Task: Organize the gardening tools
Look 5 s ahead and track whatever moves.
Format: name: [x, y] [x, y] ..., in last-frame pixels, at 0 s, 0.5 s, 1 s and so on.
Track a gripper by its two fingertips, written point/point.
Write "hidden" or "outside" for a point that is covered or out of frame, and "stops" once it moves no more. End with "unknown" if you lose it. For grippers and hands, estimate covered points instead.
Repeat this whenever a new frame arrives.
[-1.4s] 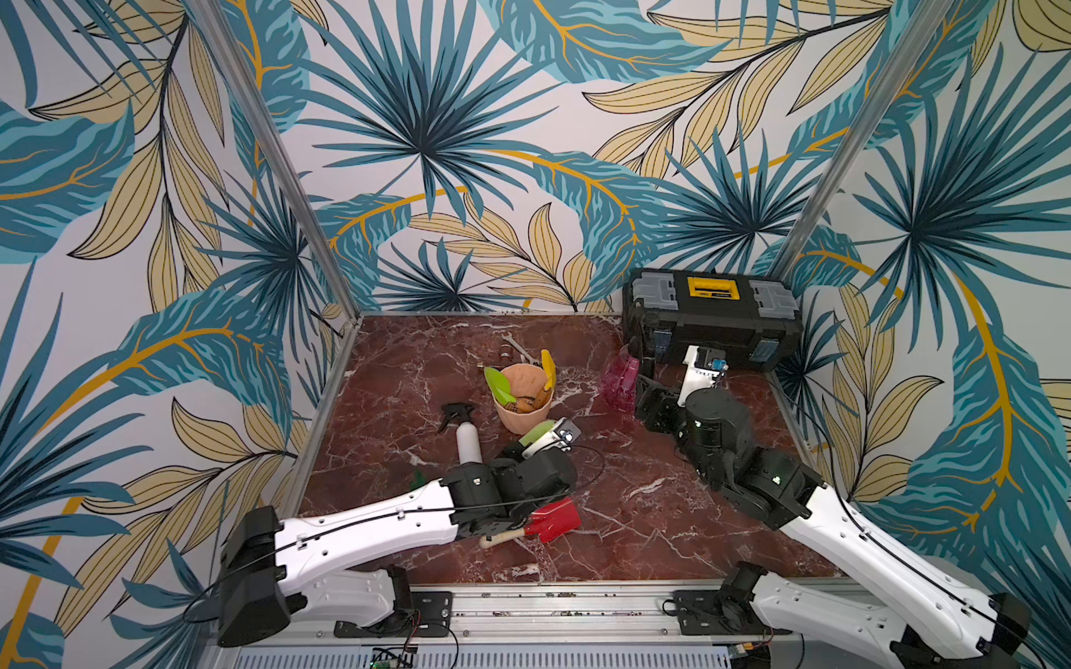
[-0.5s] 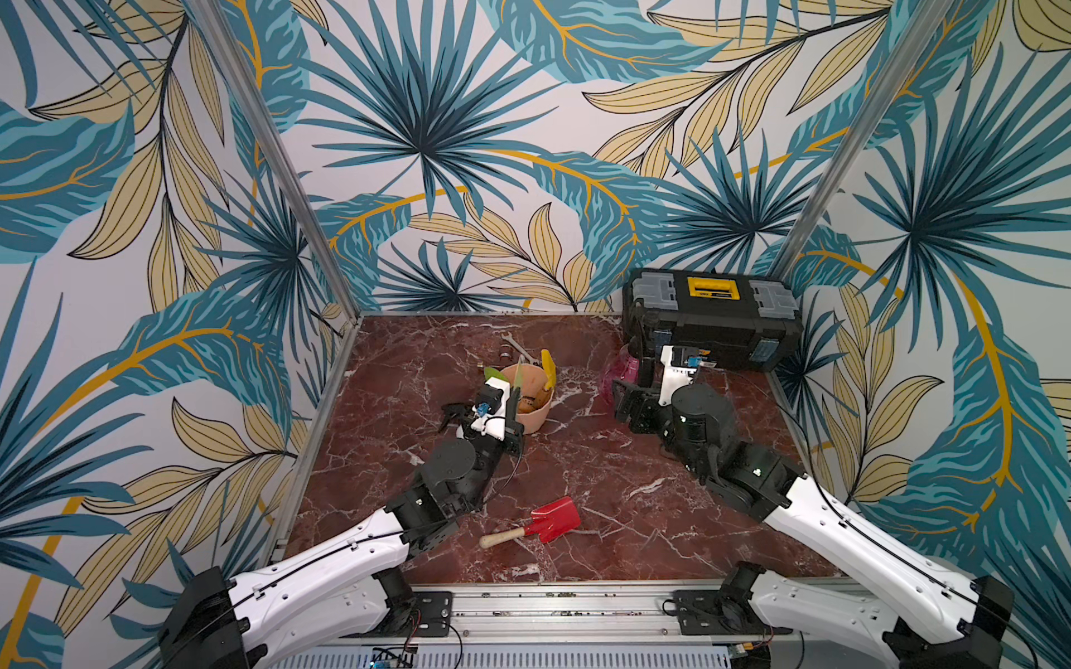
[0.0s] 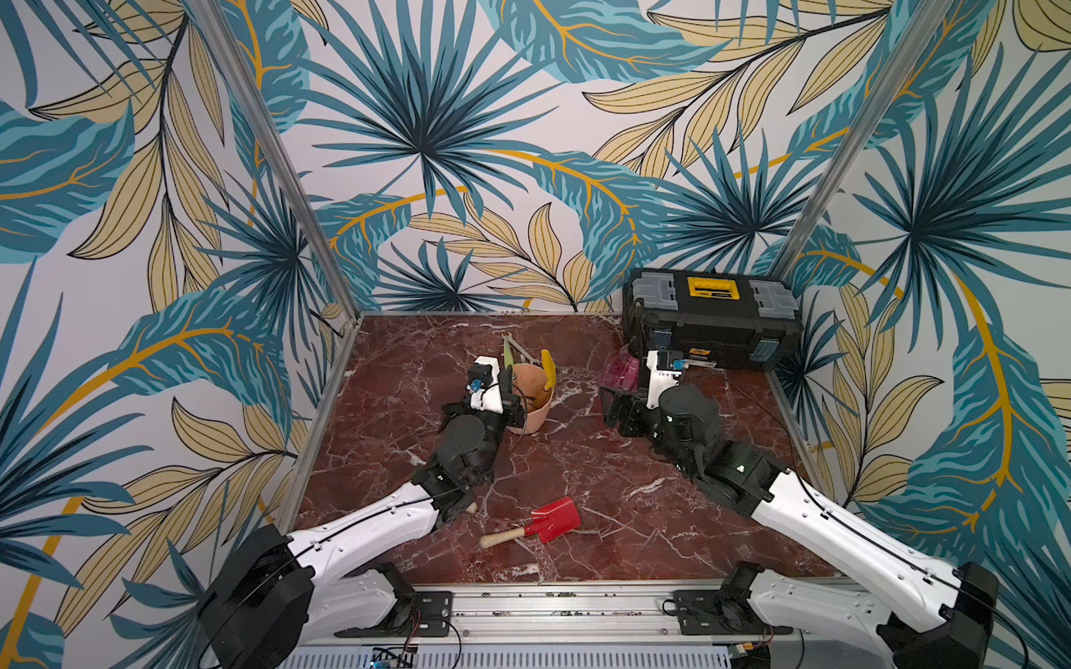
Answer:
pale green trowel: [509, 375] [511, 376] [513, 377] [518, 382] [525, 386] stops
red shovel with wooden handle: [535, 525] [535, 525] [535, 525] [535, 525] [535, 525] [535, 525] [535, 525] [535, 525] [534, 523] [530, 499] [534, 457]
robot's left gripper: [509, 368]/[510, 368] [522, 368]/[523, 368] [523, 375]/[530, 375] [520, 370]/[536, 372] [512, 371]/[535, 377] [500, 380]/[527, 389] [498, 386]/[527, 396] [496, 389]/[528, 400] [489, 389]/[525, 401] [487, 390]/[523, 403] [481, 389]/[520, 402]
robot's right gripper: [602, 388]/[638, 390] [599, 391]/[634, 393] [597, 393]/[631, 395] [593, 395]/[627, 397] [573, 431]/[603, 430] [574, 496]/[596, 500] [579, 523]/[592, 528] [569, 517]/[577, 521] [570, 520]/[572, 521] [568, 501]/[569, 501] [571, 449]/[571, 449]

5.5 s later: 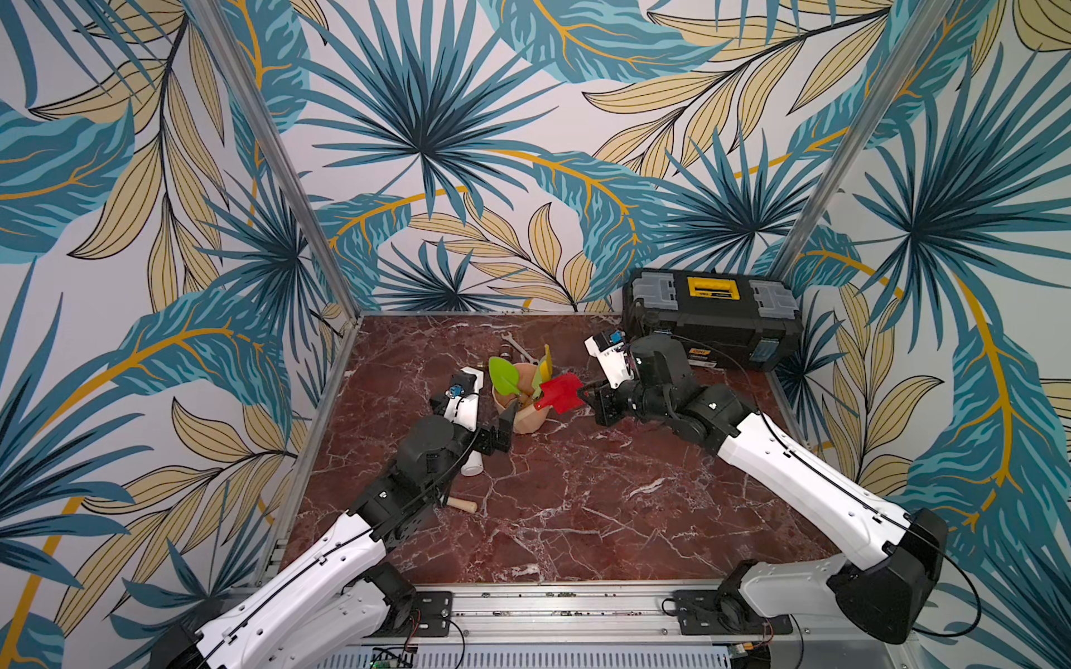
robot's left gripper: [470, 388]/[516, 403] [466, 391]/[512, 406] [463, 395]/[509, 409] [460, 397]/[507, 410] [457, 397]/[504, 409] [455, 397]/[502, 410] [452, 400]/[499, 412] [436, 401]/[486, 407] [405, 437]/[456, 429] [393, 456]/[443, 445] [381, 445]/[433, 433]
robot's right gripper: [579, 392]/[580, 391] [576, 354]/[577, 353] [558, 365]/[558, 365] [537, 383]/[538, 383] [531, 390]/[532, 389] [529, 404]/[534, 396] [526, 410]/[542, 391] [529, 421]/[551, 402] [516, 462]/[534, 443] [502, 489]/[515, 468] [468, 511]/[476, 485]

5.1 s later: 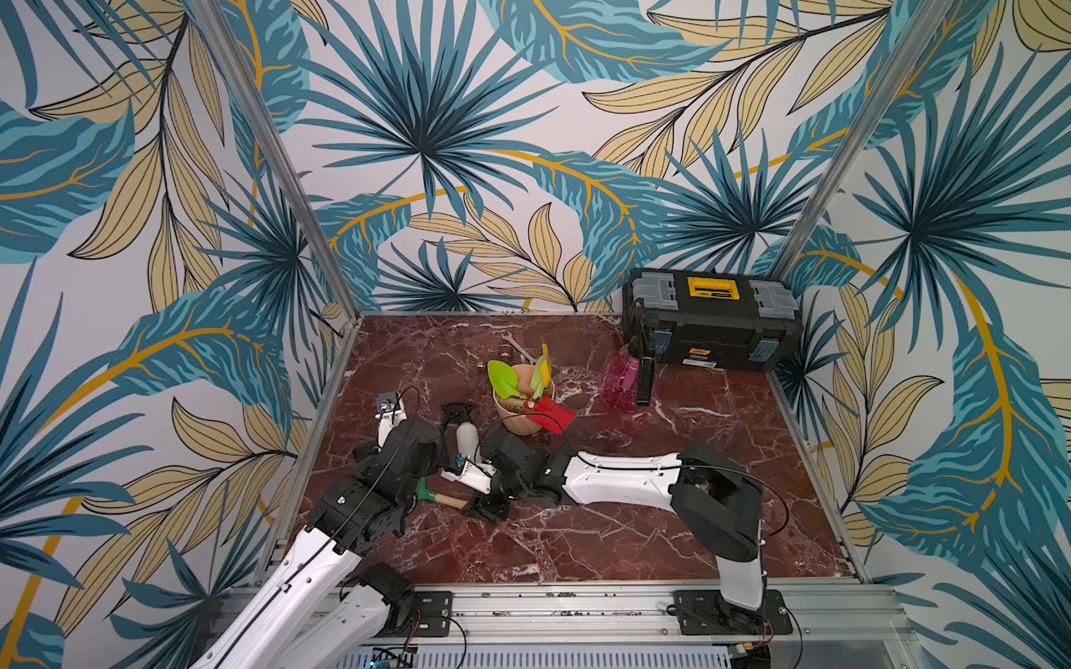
green rake with wooden handle: [438, 493] [436, 493] [443, 479] [455, 456] [471, 425] [490, 402] [492, 391] [490, 394] stops
robot's left gripper: [380, 445]/[432, 432] [379, 443]/[431, 429] [380, 443]/[431, 429] [395, 434]/[445, 425] [411, 405]/[459, 403] [434, 397]/[477, 403] [473, 398]/[507, 410] [484, 398]/[507, 406] [487, 398]/[502, 403] stops
robot's right gripper: [462, 512]/[470, 487] [457, 515]/[464, 494] [461, 506]/[464, 497] [472, 482]/[477, 473] [497, 452]/[504, 445] [509, 433]/[516, 427] [508, 424]/[514, 416] [506, 429]/[511, 421] [510, 435]/[515, 425] [505, 438]/[509, 428] [499, 439]/[507, 423]

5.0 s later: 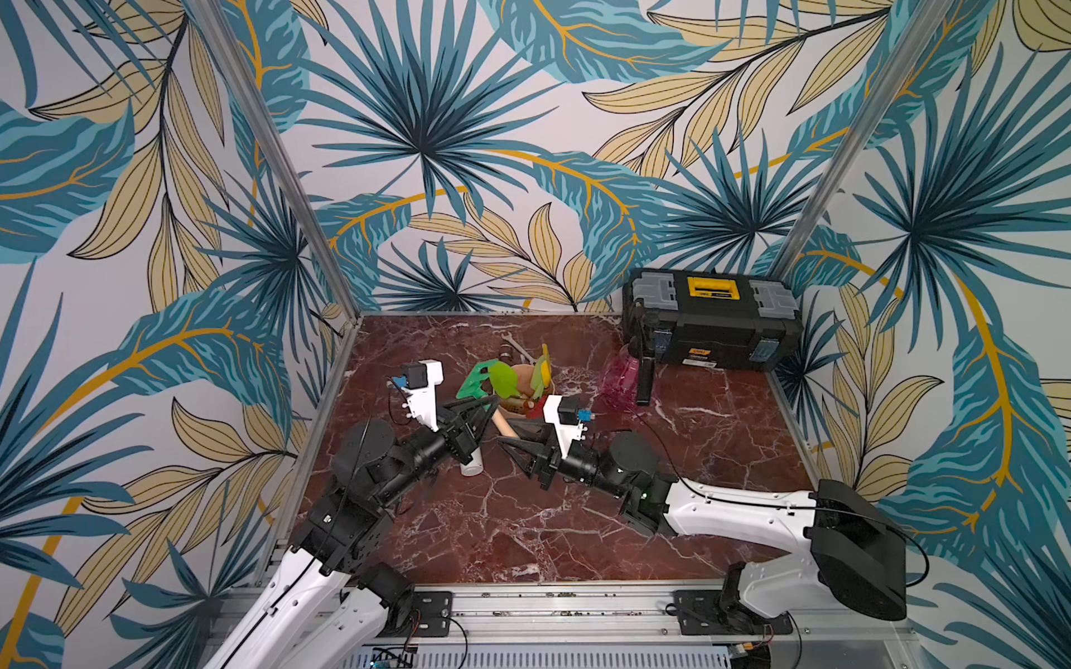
green rake with wooden handle: [489, 400] [499, 390] [520, 396] [506, 386] [502, 388] [507, 395] [520, 403] stops
robot's left gripper: [490, 397]/[496, 399] [496, 384]/[503, 387] [523, 389]/[529, 395] [512, 376]/[517, 382] [512, 384]/[515, 390] [512, 390]/[516, 396] [513, 390]/[519, 403] [512, 389]/[520, 404] [507, 380]/[517, 399] [511, 379]/[525, 404] [506, 384]/[523, 407]
robot's right gripper: [499, 439]/[507, 423] [505, 422]/[539, 400] [553, 409]/[593, 395] [566, 419]/[603, 408] [567, 419]/[602, 408] [563, 422]/[598, 410] [563, 423]/[598, 412] [563, 425]/[599, 414] [578, 418]/[610, 418] [559, 421]/[584, 429] [552, 409]/[572, 414]

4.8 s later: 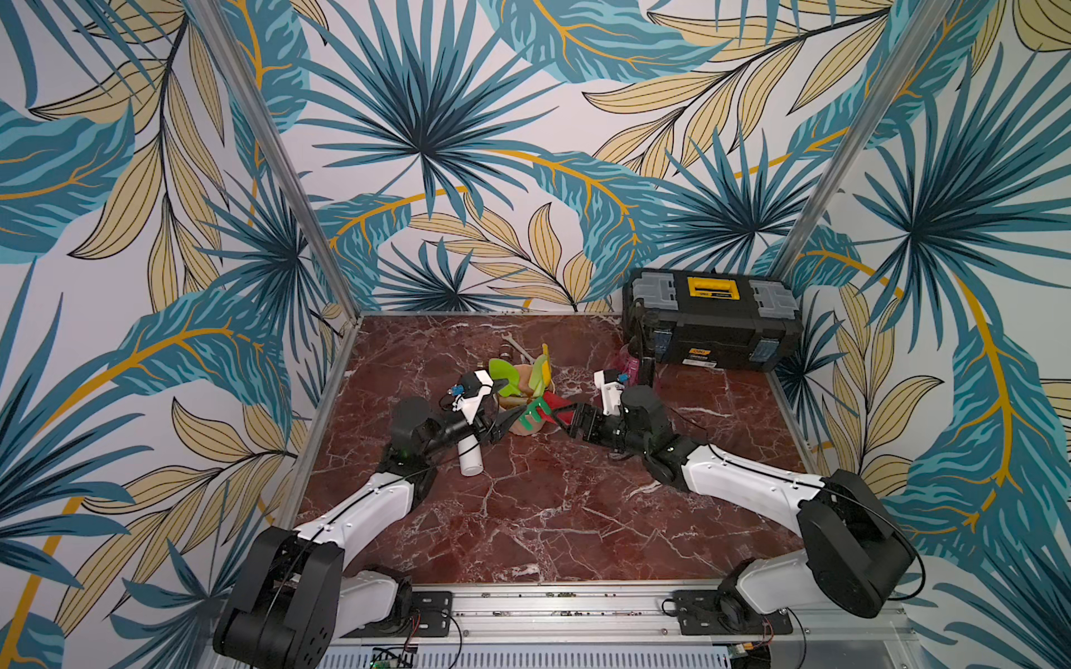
white spray bottle with black nozzle: [465, 438] [465, 438] [465, 438] [465, 438] [465, 438] [465, 438] [465, 438] [465, 438] [463, 437] [461, 429] [455, 408]
robot's left gripper: [508, 383]/[524, 406] [504, 384]/[523, 408] [501, 383]/[522, 409] [493, 388]/[519, 412] [466, 388]/[505, 399] [431, 418]/[475, 409] [440, 454]/[482, 444] [458, 457]/[486, 450] [459, 453]/[478, 447] [455, 441]/[475, 435] [451, 414]/[471, 412]
robot's right gripper: [553, 413]/[575, 419] [550, 404]/[569, 408] [546, 405]/[561, 407] [544, 406]/[561, 408] [548, 408]/[570, 412] [561, 415]/[590, 419] [570, 410]/[598, 414] stops

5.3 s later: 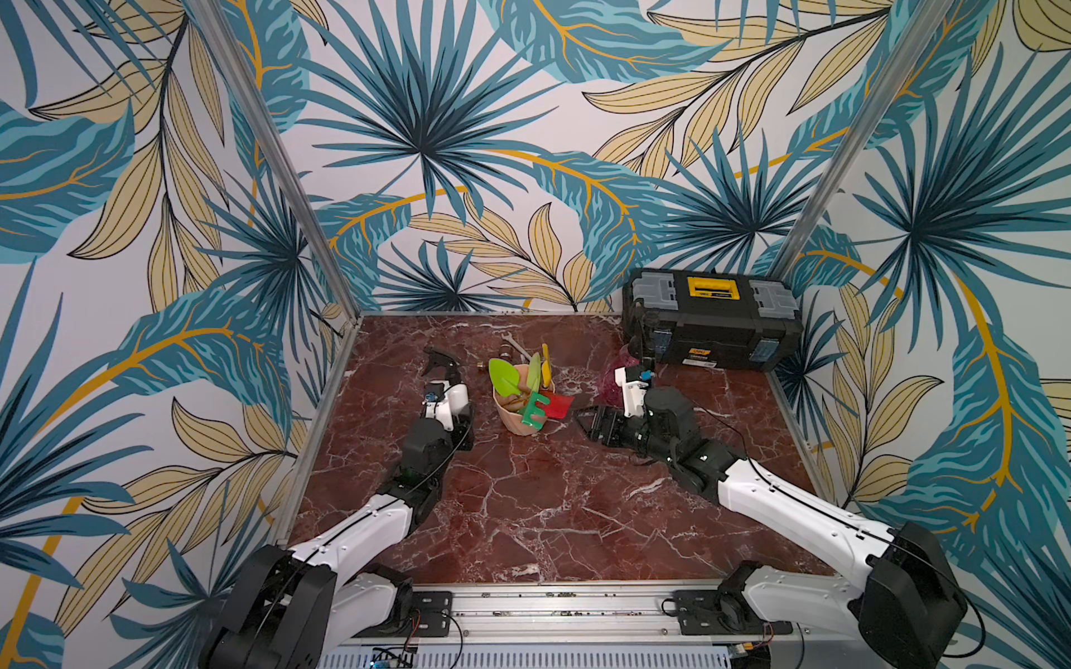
white spray bottle with black nozzle: [452, 395] [464, 401] [469, 398] [472, 403] [477, 406] [480, 409] [482, 413] [500, 424] [554, 441] [636, 447] [676, 445]
robot's left gripper: [449, 405]/[470, 405] [462, 409]/[482, 413] [466, 403]/[486, 408] [473, 404]/[493, 414] [478, 410]/[497, 422] [478, 412]/[497, 423] [467, 403]/[504, 427] [456, 398]/[497, 424] stops
robot's right gripper: [574, 412]/[595, 415] [571, 413]/[591, 416] [564, 414]/[583, 413] [519, 389]/[537, 369] [469, 393]/[486, 368] [473, 386]/[482, 377] [476, 384]/[481, 379] [495, 395]/[500, 390] [551, 417]/[556, 413] [637, 422]/[644, 420] [694, 409]/[702, 409]

